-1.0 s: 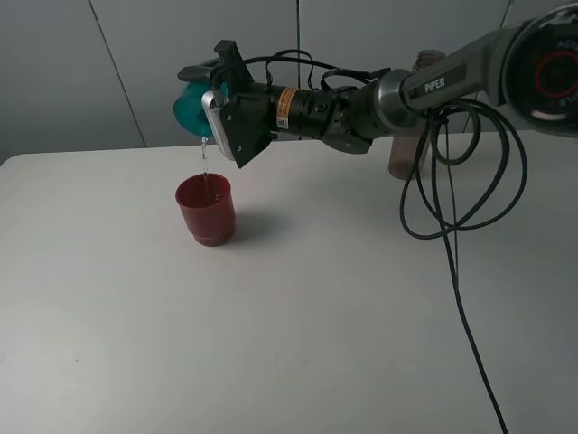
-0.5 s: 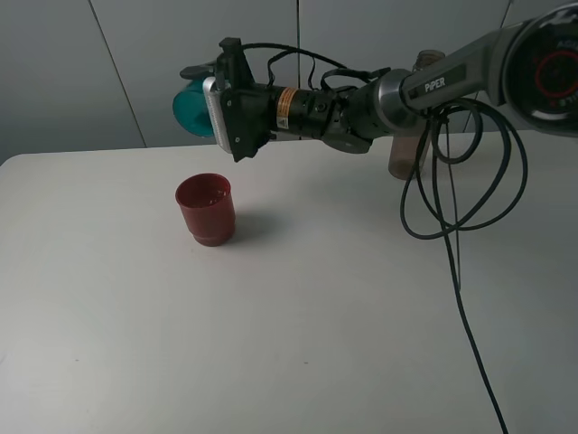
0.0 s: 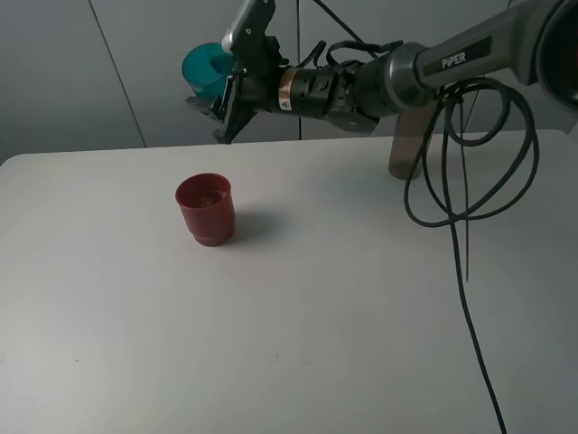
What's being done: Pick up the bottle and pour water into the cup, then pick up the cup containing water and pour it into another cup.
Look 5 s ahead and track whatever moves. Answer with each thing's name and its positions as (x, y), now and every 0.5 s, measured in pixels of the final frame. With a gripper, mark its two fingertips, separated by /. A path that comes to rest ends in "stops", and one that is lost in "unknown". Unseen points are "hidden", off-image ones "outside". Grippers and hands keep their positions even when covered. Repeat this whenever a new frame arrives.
teal translucent cup: (210, 71) (259, 88) (304, 127) (345, 169) (343, 173) stops
black robot gripper: (187, 100)/(201, 57) (225, 96)/(245, 76) (271, 131)/(295, 117) (316, 175)/(344, 161) (314, 177)/(342, 164) (331, 174)/(356, 160) (374, 161)/(388, 149) (417, 149)/(421, 138) (443, 141)/(441, 131) outside outside

